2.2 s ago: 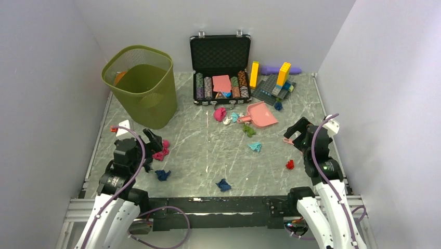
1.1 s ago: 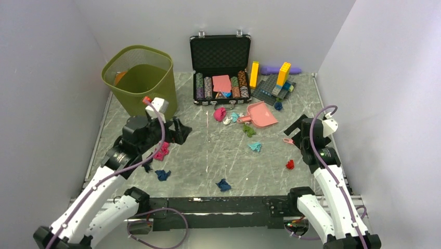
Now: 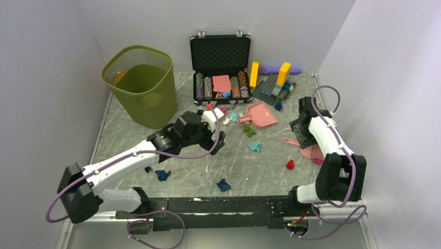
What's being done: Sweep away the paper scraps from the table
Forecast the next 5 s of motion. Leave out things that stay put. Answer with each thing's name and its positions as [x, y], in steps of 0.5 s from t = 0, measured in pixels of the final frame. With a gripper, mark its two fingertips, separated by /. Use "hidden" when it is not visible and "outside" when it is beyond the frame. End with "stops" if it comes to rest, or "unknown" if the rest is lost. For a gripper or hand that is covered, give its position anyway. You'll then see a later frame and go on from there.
pink hand brush: [305, 148] [305, 148] [305, 148] [299, 143] [271, 129] [262, 121] [258, 117] [256, 113] [248, 112] [238, 112] [237, 113]
robot's left gripper: [210, 128]/[224, 143] [201, 131]/[216, 145] [200, 134]/[215, 147] [199, 133]/[214, 146] [210, 137]/[225, 149] [228, 139]/[239, 149] [228, 134]/[239, 144] [236, 131]/[239, 133] [231, 130]/[231, 130] [222, 129]/[222, 129] [217, 133]/[218, 133]
robot's right gripper: [295, 132]/[302, 147] [298, 136]/[300, 149] [296, 140]/[297, 150] [295, 144]/[296, 147] [263, 133]/[265, 136] [253, 129]/[254, 132] [244, 121]/[244, 123] [241, 123]/[242, 125] [246, 116]/[251, 130] [248, 118]/[261, 126] [244, 122]/[258, 122]

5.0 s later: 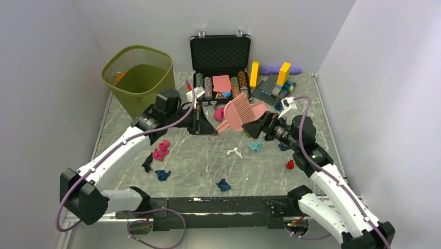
pink hand brush: [237, 113] [242, 117] [244, 119] [238, 119] [230, 130] [228, 137] [222, 127] [214, 109] [209, 92] stops
robot's left gripper: [217, 133]/[217, 133] [220, 137]/[220, 137] [221, 139]/[221, 139] [219, 136]/[223, 138] [215, 122]/[220, 123] [219, 122]/[221, 123] [225, 126]/[225, 126] [209, 104]/[209, 104] [199, 87]/[199, 87] [198, 88]/[198, 88] [201, 90]/[201, 90]
robot's right gripper: [243, 125]/[256, 125] [236, 129]/[242, 127] [242, 127]/[242, 126] [238, 123]/[239, 123] [231, 138]/[232, 137] [230, 141]/[231, 141] [226, 140]/[226, 139] [224, 133]/[229, 130] [226, 116]/[227, 116] [225, 109]/[224, 107] [221, 107]/[220, 106]

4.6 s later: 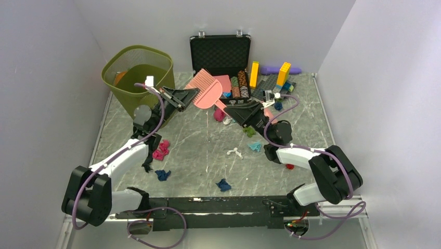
pink hand brush: [207, 90] [209, 91] [240, 98] [269, 124] [277, 135] [278, 135] [278, 133] [278, 131] [281, 121] [283, 112] [281, 111]
pink dustpan: [260, 116] [260, 116] [260, 116] [260, 116] [260, 116] [260, 113] [261, 108] [262, 104] [239, 102] [219, 104] [216, 107]
robot's left gripper: [198, 89]/[198, 89] [201, 90]/[201, 90] [188, 88]/[200, 83] [217, 92]/[231, 103] [234, 108]/[241, 120] [244, 116]/[249, 126] [244, 120]/[246, 124] [243, 112]/[246, 116] [215, 115]/[219, 117] [199, 122]/[203, 125] [196, 124]/[201, 127]
robot's right gripper: [224, 108]/[223, 107] [220, 107]/[220, 107] [241, 109]/[242, 109] [278, 127]/[279, 127] [284, 136]/[285, 137] [283, 136]/[284, 137] [283, 136]/[285, 136] [283, 134]/[284, 135] [284, 129]/[285, 130] [286, 114]/[287, 115] [284, 122]/[284, 123]

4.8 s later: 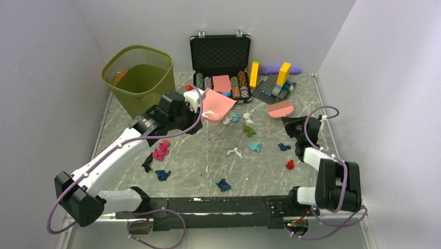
pink hand brush: [282, 111] [281, 111] [280, 111] [279, 110] [280, 110] [286, 119] [300, 114] [310, 116] [308, 133] [286, 140] [260, 117]
light blue paper scrap: [255, 147] [255, 147] [255, 147] [255, 147] [255, 147] [255, 147] [255, 147] [255, 147] [255, 147] [249, 146] [237, 145]
green paper scrap: [249, 130] [249, 130] [249, 130] [249, 130] [249, 130] [249, 130] [249, 130] [249, 130] [249, 130] [244, 127] [232, 119]
small pink paper scrap: hidden hidden [318, 161] hidden hidden hidden [318, 161] hidden hidden hidden [242, 126]
small dark blue paper scrap: [284, 147] [284, 147] [284, 147] [284, 147] [284, 147] [284, 147] [284, 147] [284, 147] [284, 147] [266, 140] [223, 123]
robot's right gripper: [283, 118]/[283, 118] [288, 126]/[288, 127] [290, 122]/[290, 123] [281, 113]/[282, 114] [284, 116]/[284, 117] [289, 126]/[289, 127] [294, 121]/[295, 122] [324, 109]/[325, 110] [326, 137]/[327, 137] [275, 143]/[276, 143] [262, 109]/[263, 109]

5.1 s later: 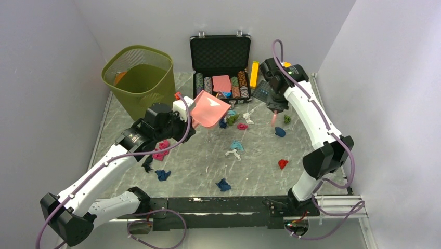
pink hand brush: [274, 117] [274, 121] [272, 117] [277, 117] [293, 149] [262, 149] [215, 131] [176, 148] [149, 166] [194, 138] [199, 107]
pink dustpan: [209, 111] [208, 110] [206, 110] [206, 110] [206, 109] [203, 107] [183, 98] [150, 90] [125, 88] stops
red paper scrap: [283, 164] [283, 164] [283, 164] [283, 164] [280, 164] [251, 150] [198, 118] [181, 100] stops
light blue paper scrap: [237, 146] [237, 146] [237, 146] [237, 146] [237, 146] [231, 143] [220, 138] [220, 138] hidden [220, 138] [220, 138]
rounded dark blue paper scrap: [280, 131] [273, 131] [259, 133] [243, 137] [243, 136] [243, 136] hidden [227, 129] hidden [227, 129] [227, 129]
small green paper scrap: [287, 119] hidden hidden [237, 107] [237, 107] [237, 107] [237, 107] hidden [237, 107] hidden hidden
white paper scrap: [247, 118] [247, 118] [244, 118] [238, 120] [238, 120] [238, 120] hidden hidden [238, 120] stops
large pink paper scrap: [160, 155] [160, 155] [160, 155] [160, 155] [160, 155] [160, 155] [160, 155] [160, 155] [160, 155] [176, 140] [183, 135]
crumpled pink paper scrap: [164, 145] [164, 145] [164, 145] [164, 145] [164, 145] [164, 145] [164, 145] [164, 145] hidden [214, 129] [214, 129]
black paper scrap: [147, 163] [147, 163] [147, 163] [147, 163] [147, 163] [147, 163] [147, 163] [147, 163] hidden hidden [208, 128]
wide dark blue paper scrap: [163, 175] [163, 175] [163, 175] [163, 175] [163, 175] [163, 175] [163, 175] [163, 175] [163, 175] [189, 161] [200, 155]
robot's left gripper: [191, 128]/[195, 131] [190, 128]/[195, 131] [189, 127]/[193, 130] [188, 127]/[193, 130] [188, 127]/[193, 130] [186, 126]/[191, 129] [173, 119]/[178, 121] [143, 114]/[150, 114] [130, 115]/[137, 114] stops
robot's right gripper: [276, 112]/[277, 112] [293, 119]/[294, 119] [251, 104]/[252, 104] [283, 115]/[285, 115] [296, 151]/[297, 152] [262, 147]/[263, 148] [232, 123]/[232, 123] [185, 149]/[185, 149] [158, 161]/[158, 161] [209, 135]/[210, 134] [205, 110]/[206, 110]

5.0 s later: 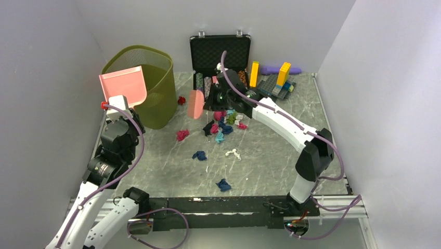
pink hand brush: [198, 105] [189, 87] [192, 100] [205, 102] [185, 129] [181, 148] [188, 160] [197, 168] [204, 162] [210, 168] [218, 189]
pink dustpan: [124, 87] [126, 88] [130, 88] [131, 88] stops
red paper scrap: [181, 100] [181, 100] hidden [198, 111] hidden hidden hidden [198, 111] stops
rounded dark blue paper scrap: [227, 129] [227, 129] [227, 129] [227, 129] [227, 129] hidden hidden hidden hidden hidden [236, 127]
large pink paper scrap: [183, 135] [183, 135] [183, 135] [183, 135] hidden hidden hidden hidden hidden [206, 121] [206, 121]
crumpled pink paper scrap: [214, 129] [214, 129] [214, 129] [214, 129] [214, 129] hidden hidden hidden hidden hidden [227, 125]
robot's right gripper: [205, 107]/[206, 107] [195, 86]/[196, 87] [195, 106]/[195, 106] [221, 104]/[222, 104] [179, 132]/[180, 132] [204, 123]/[205, 123] [201, 139]/[202, 139] [204, 160]/[204, 159] [223, 122]/[224, 122] [216, 170]/[217, 170] [230, 175]/[231, 175]

